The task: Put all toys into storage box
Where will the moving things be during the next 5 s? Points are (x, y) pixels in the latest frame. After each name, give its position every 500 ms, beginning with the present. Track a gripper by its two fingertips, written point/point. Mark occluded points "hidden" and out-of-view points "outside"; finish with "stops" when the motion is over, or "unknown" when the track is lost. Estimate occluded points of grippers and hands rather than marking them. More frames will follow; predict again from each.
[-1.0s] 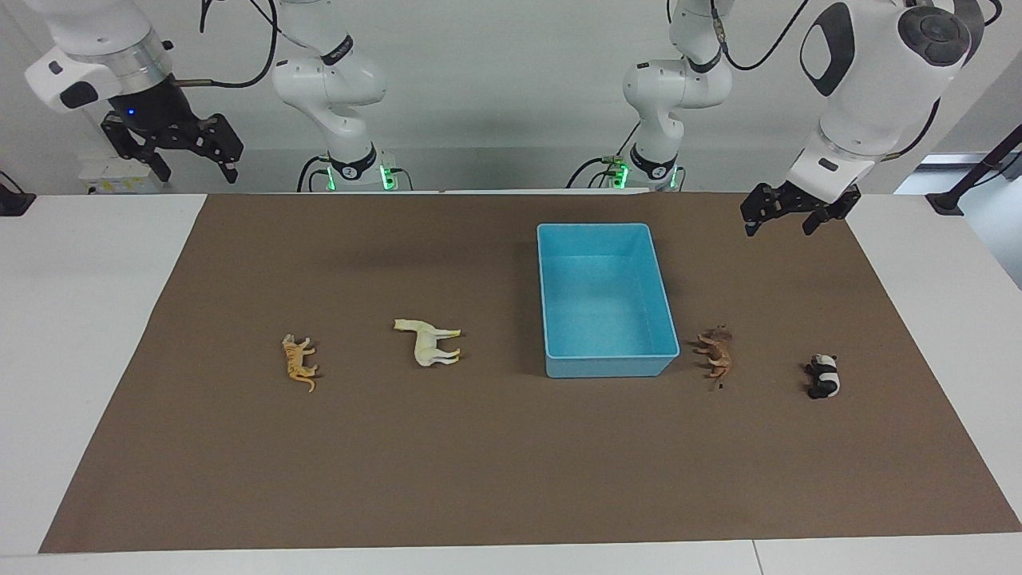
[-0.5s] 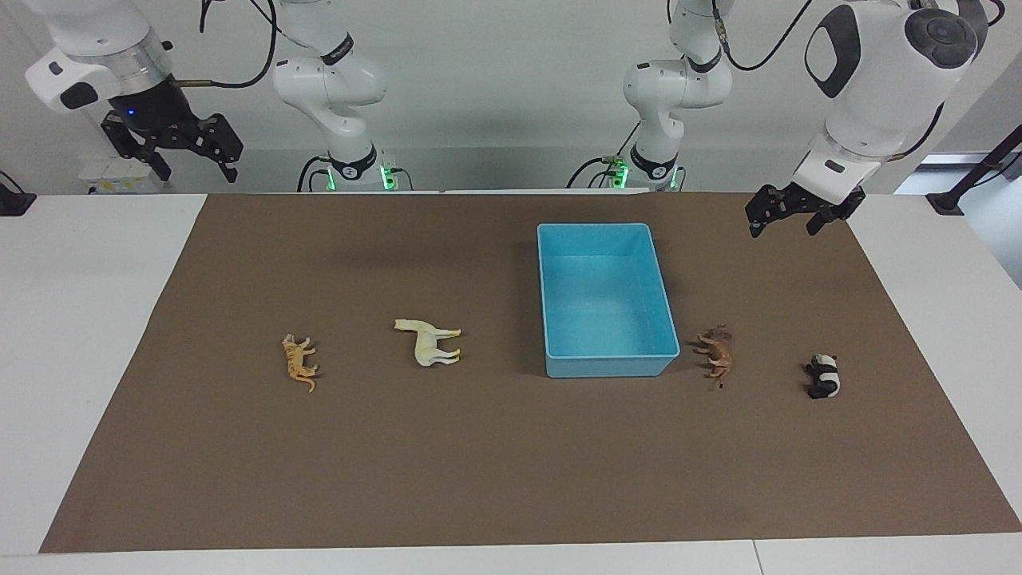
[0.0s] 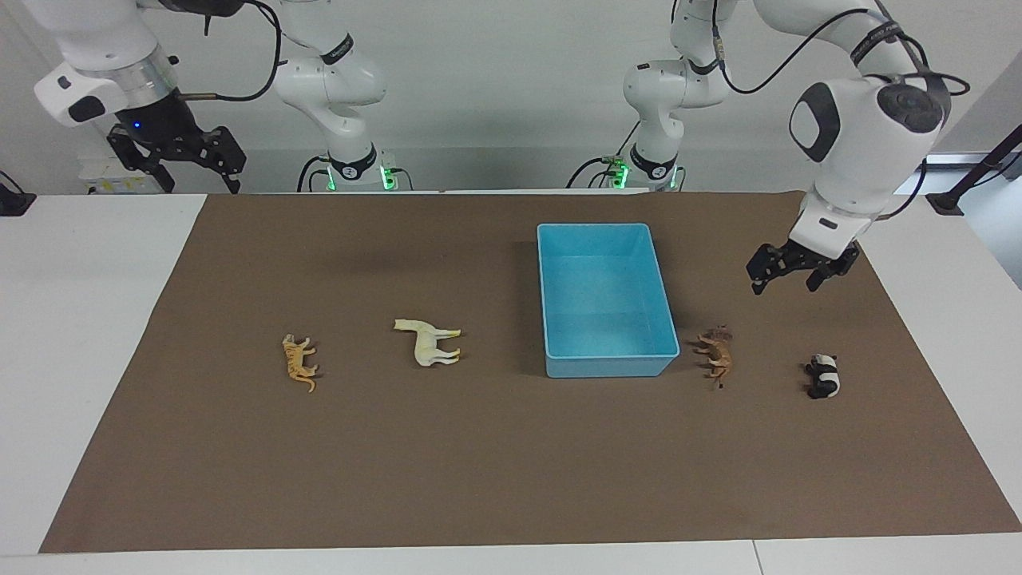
orange toy tiger: (299, 361) (299, 361) (299, 361) (299, 361) (299, 361) (299, 363) (296, 365) (289, 342) (388, 295) (540, 289) (618, 298)
brown toy lion: (715, 355) (715, 355) (716, 355) (717, 356) (719, 355) (737, 315) (631, 318) (588, 303) (583, 297) stops
robot's left gripper: (762, 287)/(812, 283) (732, 352)/(776, 346) (714, 360)/(756, 354) (701, 360)/(741, 355) (716, 355)/(730, 353) (736, 320)/(750, 316) (616, 310)/(629, 305) (625, 307)/(665, 293) (760, 317)/(805, 310) (818, 352)/(863, 346) (808, 373)/(854, 370)
robot's right gripper: (172, 187)/(233, 189) (219, 275)/(273, 273) (241, 341)/(292, 331) (257, 362)/(305, 348) (275, 369)/(321, 353) (280, 365)/(321, 350) (285, 363)/(312, 355) (265, 346)/(296, 337) (427, 250)/(460, 246) (602, 259)/(631, 254) (591, 273)/(637, 270)

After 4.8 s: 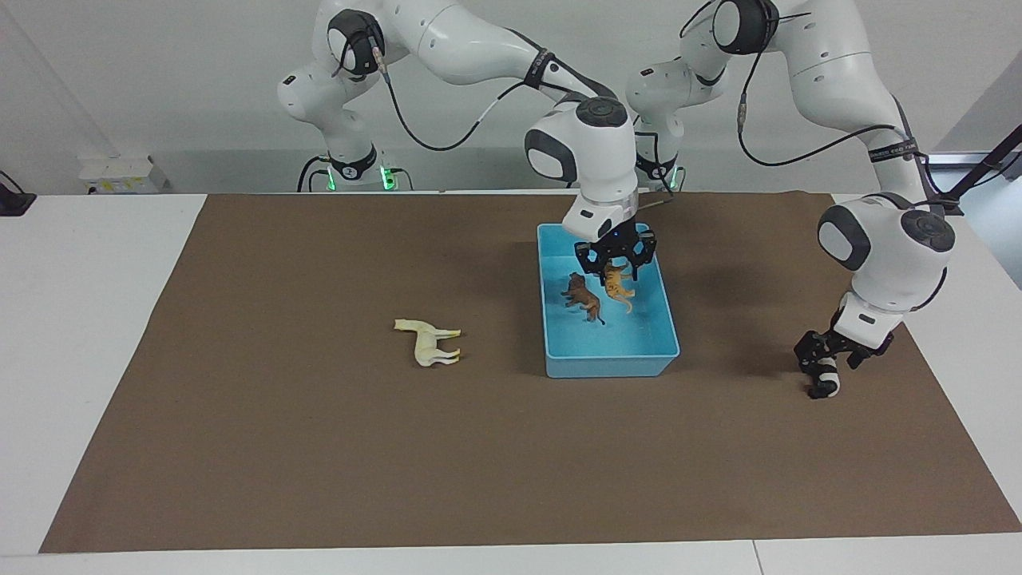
orange toy tiger: (618, 286) (618, 312) (618, 332) (618, 332) (619, 332) (626, 333) stops
cream toy horse: (428, 342) (428, 342) (428, 342) (428, 342) (429, 342) (427, 336) (437, 305) (529, 233) (610, 263) (610, 292) (613, 294)
black and white toy panda: (824, 375) (823, 375) (821, 372) (778, 343) (643, 286) (618, 307) (597, 324) stops
robot's left gripper: (809, 368)/(854, 364) (806, 381)/(851, 377) (813, 382)/(837, 380) (783, 347)/(800, 341) (626, 293)/(642, 284) (615, 299)/(650, 280) (663, 277)/(704, 262) (738, 221)/(787, 219) (726, 235)/(776, 234) stops
robot's right gripper: (605, 283)/(634, 279) (560, 259)/(612, 260) (425, 316)/(476, 320) (399, 340)/(444, 340) (401, 348)/(445, 344) (407, 358)/(443, 353) (403, 320)/(427, 318) (535, 214)/(562, 210) (596, 284)/(621, 280) (572, 264)/(622, 263) (396, 246)/(456, 243)

